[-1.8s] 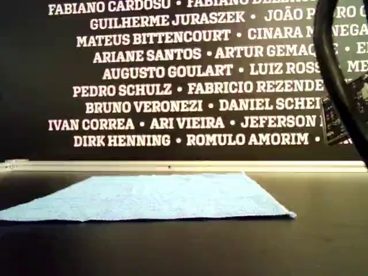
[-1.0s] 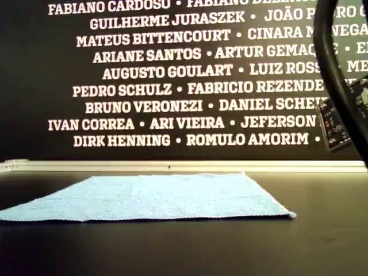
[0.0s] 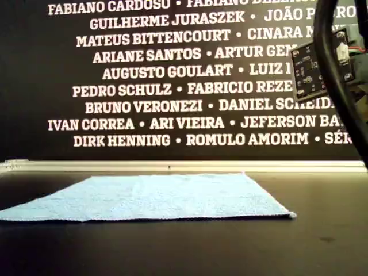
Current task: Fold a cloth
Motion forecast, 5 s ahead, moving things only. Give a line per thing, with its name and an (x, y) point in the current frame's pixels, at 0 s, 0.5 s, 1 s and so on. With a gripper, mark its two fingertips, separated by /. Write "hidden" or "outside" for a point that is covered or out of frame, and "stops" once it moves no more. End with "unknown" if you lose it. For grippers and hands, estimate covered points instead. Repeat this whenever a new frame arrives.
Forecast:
light blue cloth: (159, 198) (159, 198) (159, 198) (159, 198) (159, 198) (159, 198) (159, 197) (159, 197) (159, 197) (153, 198) (148, 199)
left gripper: outside outside outside outside outside (2, 220)/(19, 199) (5, 219)/(28, 197) (8, 219)/(25, 200) (13, 219)/(19, 205) outside outside
right gripper: outside (332, 167)/(326, 162) (310, 192)/(301, 179) (290, 214)/(279, 195) (283, 222)/(271, 199) (281, 220)/(268, 197) (277, 217)/(264, 195) (277, 215)/(267, 200) (276, 213)/(273, 208) (280, 203)/(276, 198) (289, 202)/(285, 197)

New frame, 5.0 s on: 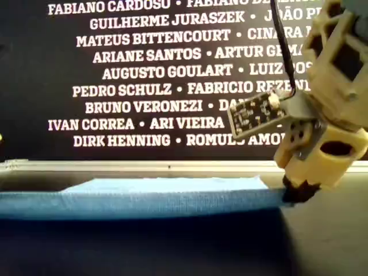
light blue cloth: (148, 199) (155, 182) (163, 171) (166, 174) (166, 177) (166, 181) (167, 183) (167, 183) (167, 184) (164, 186) (163, 187)
left gripper: outside (26, 171)/(29, 166) (57, 150)/(60, 145) (78, 150)/(80, 146) (80, 154)/(85, 146) (83, 158)/(89, 147) (84, 159)/(91, 146) (80, 156)/(87, 144) (62, 138)/(69, 126) (16, 67)/(27, 56) outside
right gripper: (289, 202)/(285, 197) (284, 148)/(281, 144) (270, 126)/(266, 123) (256, 133)/(252, 130) (255, 141)/(251, 137) (254, 148)/(250, 144) (254, 153)/(250, 148) (256, 153)/(251, 148) (260, 140)/(255, 134) (264, 111)/(259, 103) outside

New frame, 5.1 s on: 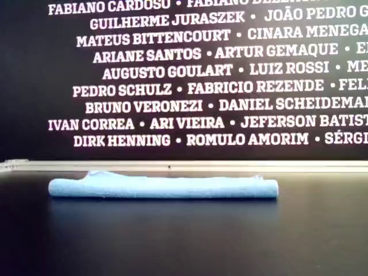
left gripper: outside outside outside outside outside (5, 176)/(14, 160) (32, 188)/(47, 163) (51, 196)/(67, 168) (59, 200)/(74, 172) (62, 200)/(76, 171) (62, 200)/(76, 175)
right gripper: outside outside outside outside outside (312, 145)/(303, 129) (283, 174)/(278, 162) (268, 190)/(264, 178) (266, 191)/(262, 178) (264, 193)/(259, 175) (262, 196)/(257, 177)

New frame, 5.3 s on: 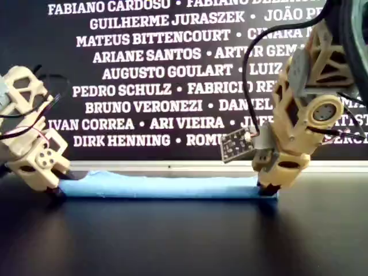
light blue cloth: (163, 187) (163, 187) (163, 187) (160, 186) (151, 190) (142, 200) (140, 203) (138, 207) stops
left gripper: (63, 200)/(76, 180) (57, 197)/(66, 183) (52, 195)/(57, 186) (41, 187)/(45, 181) (18, 190)/(21, 183) (0, 207)/(1, 200) outside outside outside outside outside
right gripper: (262, 195)/(258, 184) (263, 193)/(260, 184) (264, 191)/(261, 185) (267, 185)/(264, 181) (275, 184)/(272, 179) (282, 186)/(277, 179) (284, 172)/(277, 161) (286, 159)/(277, 142) (289, 135)/(279, 112) (297, 147)/(287, 116) (282, 209)/(269, 181)

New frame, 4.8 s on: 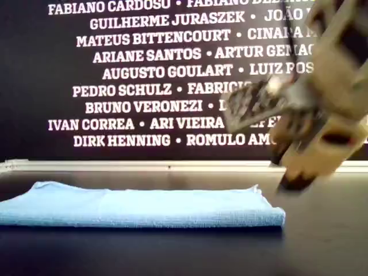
light blue cloth: (138, 208) (138, 208) (138, 208) (137, 207) (130, 204) (110, 198) (84, 194) (69, 198) (67, 202) stops
right gripper: (282, 191)/(273, 163) (282, 236)/(264, 208) (267, 228)/(253, 201) (266, 221)/(261, 209) (239, 189)/(235, 184) (147, 155)/(142, 149) (62, 135)/(57, 129) (12, 166)/(10, 160) (0, 192)/(0, 180) (93, 143)/(88, 122) (185, 94)/(177, 68)

